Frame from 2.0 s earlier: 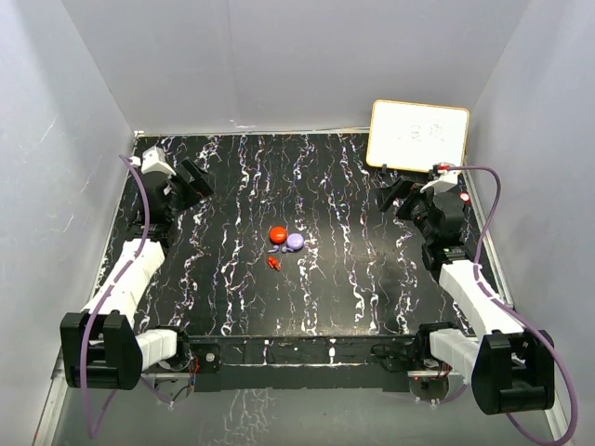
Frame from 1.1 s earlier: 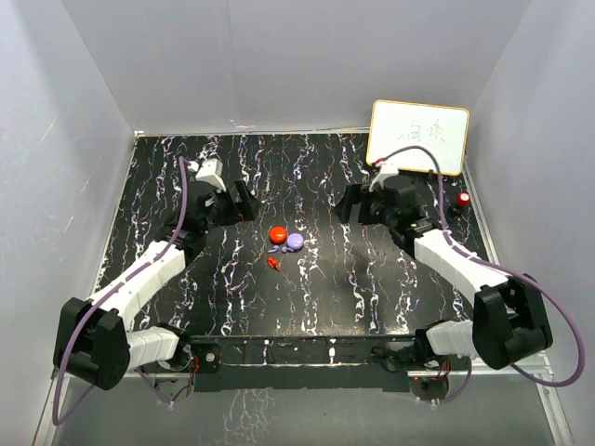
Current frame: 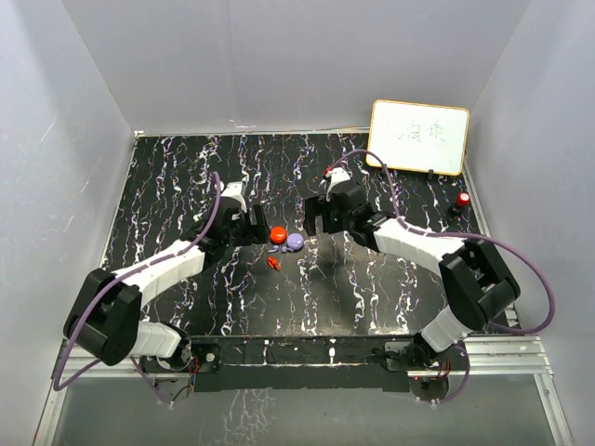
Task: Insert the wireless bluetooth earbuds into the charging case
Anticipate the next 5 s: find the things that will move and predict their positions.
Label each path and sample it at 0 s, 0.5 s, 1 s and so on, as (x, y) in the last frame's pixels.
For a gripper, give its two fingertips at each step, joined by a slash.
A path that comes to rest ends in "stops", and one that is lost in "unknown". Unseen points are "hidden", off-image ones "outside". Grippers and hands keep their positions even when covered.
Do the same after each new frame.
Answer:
purple charging case: (295, 242) (295, 242) (295, 242) (296, 244) (296, 245) (296, 245) (296, 245) (296, 245) (309, 252) stops
purple earbud: (273, 249) (273, 249) (273, 249) (273, 249) hidden (273, 249) (273, 249) (274, 249) (283, 256) stops
purple earbud: (286, 250) (286, 250) (286, 250) (286, 250) hidden (284, 249) (284, 249) (284, 249) (292, 261) stops
robot's left gripper: (243, 233)/(269, 231) (226, 226)/(253, 220) (216, 235)/(243, 227) (213, 236)/(241, 227) (212, 236)/(240, 227) (209, 238)/(237, 229) (209, 240)/(234, 231) (211, 239)/(235, 230) (230, 227)/(251, 219) (248, 226)/(261, 221) (261, 226)/(269, 223)
robot's right gripper: (303, 225)/(331, 219) (272, 229)/(297, 219) (268, 241)/(293, 230) (263, 248)/(286, 236) (257, 254)/(280, 241) (259, 245)/(281, 232) (263, 243)/(281, 232) (264, 240)/(277, 231) (279, 233)/(291, 222) (273, 234)/(283, 221) (271, 236)/(281, 223)

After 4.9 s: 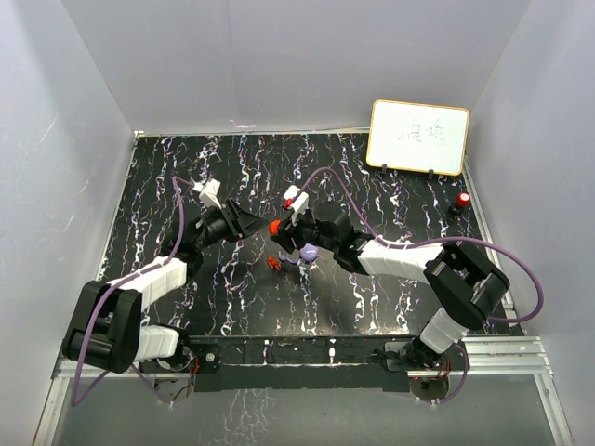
red charging case: (277, 228) (277, 228) (277, 229) (277, 229) (276, 229) (275, 217) (282, 209) (284, 204) (287, 207) stops
robot's left gripper: (259, 224)/(267, 221) (269, 230)/(277, 227) (271, 227)/(277, 225) (274, 227)/(277, 226) (273, 227)/(277, 226) (270, 214)/(274, 213) (278, 205)/(280, 204) (278, 196)/(279, 194) (283, 204)/(284, 202) stops
robot's right gripper: (271, 235)/(281, 223) (271, 237)/(280, 224) (270, 238)/(280, 225) (270, 238)/(279, 225) (267, 242)/(283, 220) (302, 203)/(323, 190) (294, 209)/(305, 210) (291, 208)/(296, 212) stops

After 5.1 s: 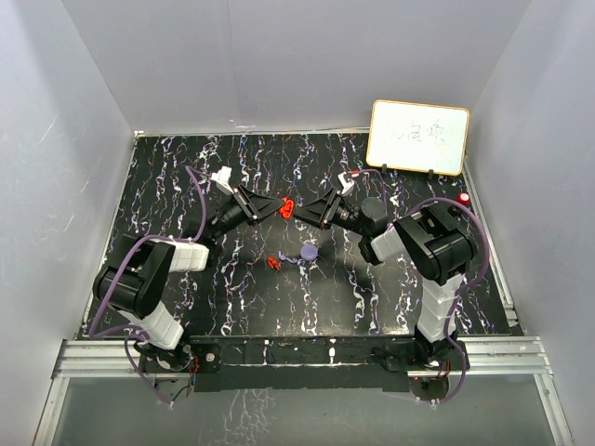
red charging case: (286, 208) (278, 206) (266, 210) (258, 213) (251, 214) (249, 215) (249, 216) (248, 216) (248, 217) (251, 217) (263, 218)
red earbud: (275, 265) (275, 265) (275, 265) (275, 265) (275, 265) hidden hidden hidden hidden (277, 240) (287, 229)
robot's left gripper: (284, 203)/(285, 201) (280, 203)/(281, 201) (262, 205)/(264, 202) (251, 208)/(252, 205) (247, 209)/(249, 206) (245, 211)/(247, 207) (244, 211)/(245, 208) (244, 212)/(245, 209) (244, 212)/(245, 209) (246, 213)/(247, 209) (260, 212)/(261, 209)
robot's right gripper: (292, 211)/(293, 214) (296, 222)/(298, 225) (285, 233)/(295, 230) (280, 259)/(289, 254) (275, 264)/(284, 258) (274, 267)/(282, 261) (273, 268)/(280, 262) (272, 266)/(278, 262) (274, 264)/(277, 262) (278, 241)/(281, 240) (287, 226)/(290, 224)

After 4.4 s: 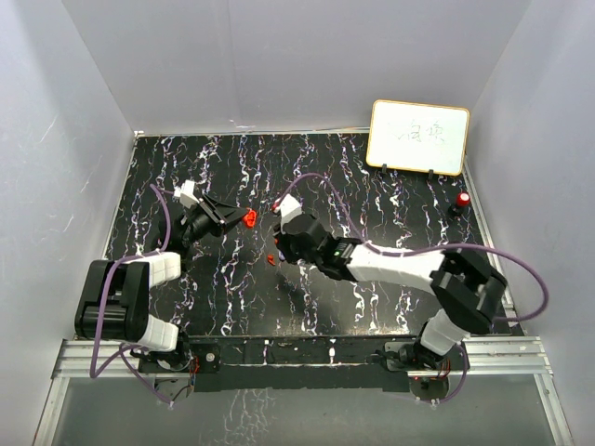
red charging case: (249, 217) (262, 218) (274, 218) (283, 220) (288, 221) (288, 221) (289, 222) stops
red earbud: (276, 242) (285, 231) (295, 219) (297, 217) (295, 224) (297, 222) stops
robot's left gripper: (246, 213)/(247, 210) (256, 211)/(256, 207) (271, 214)/(272, 211) (280, 215)/(281, 211) (285, 216)/(285, 212) (285, 217)/(285, 213) (286, 217)/(287, 213) (289, 220)/(289, 216) stops
robot's right gripper: (277, 246)/(280, 244) (286, 227)/(289, 226) (294, 223)/(297, 221) (297, 218)/(299, 216) (294, 227)/(297, 225) (294, 229)/(297, 227) (297, 224)/(299, 222) stops

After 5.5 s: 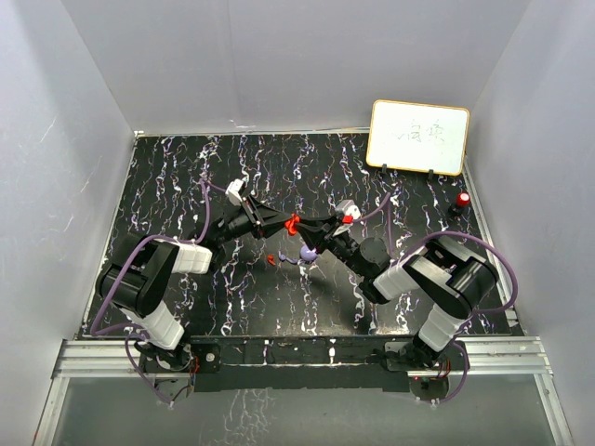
red charging case: (292, 224) (293, 221) (283, 216) (262, 212) (251, 213) (244, 216) stops
red earbud: (296, 219) (297, 218) (287, 213) (266, 208) (254, 210) (248, 213) stops
robot's left gripper: (292, 220)/(292, 216) (292, 217)/(292, 214) (282, 211)/(282, 207) (259, 206)/(258, 202) (246, 209)/(246, 205) (241, 213)/(241, 209) stops
robot's right gripper: (294, 223)/(299, 218) (307, 222)/(316, 213) (310, 191)/(323, 184) (293, 241)/(304, 234) (264, 259)/(275, 252) (259, 259)/(273, 252) (266, 261)/(278, 255) (262, 258)/(274, 252) (262, 260)/(273, 255) stops

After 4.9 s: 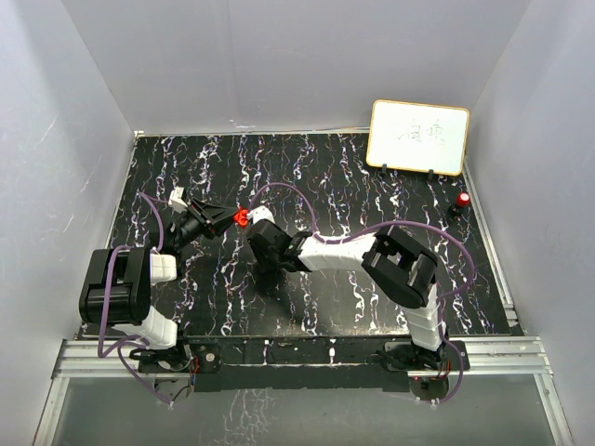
red charging case: (241, 217) (241, 217) (241, 217) (241, 217) (240, 216) (241, 211) (262, 207) (273, 209) (276, 211) (279, 214) (281, 216)
red earbud: (244, 214) (244, 214) (244, 214) (244, 214) (244, 213) (245, 207) (266, 204) (277, 205) (279, 208) (282, 210) (284, 212)
robot's left gripper: (239, 213)/(238, 209) (239, 213)/(238, 209) (238, 213)/(238, 209) (238, 213)/(237, 209) (238, 214)/(237, 210) (237, 208)/(236, 204) (259, 203)/(258, 199) (271, 205)/(270, 201) (278, 209)/(276, 204) stops
robot's right gripper: (261, 262)/(270, 257) (263, 260)/(270, 257) (263, 262)/(270, 258) (264, 260)/(269, 258) (277, 236)/(282, 235) (288, 219)/(292, 218) (293, 205)/(296, 204) (287, 214)/(290, 212) (287, 216)/(290, 215) (289, 214)/(292, 213) (289, 210)/(292, 209)

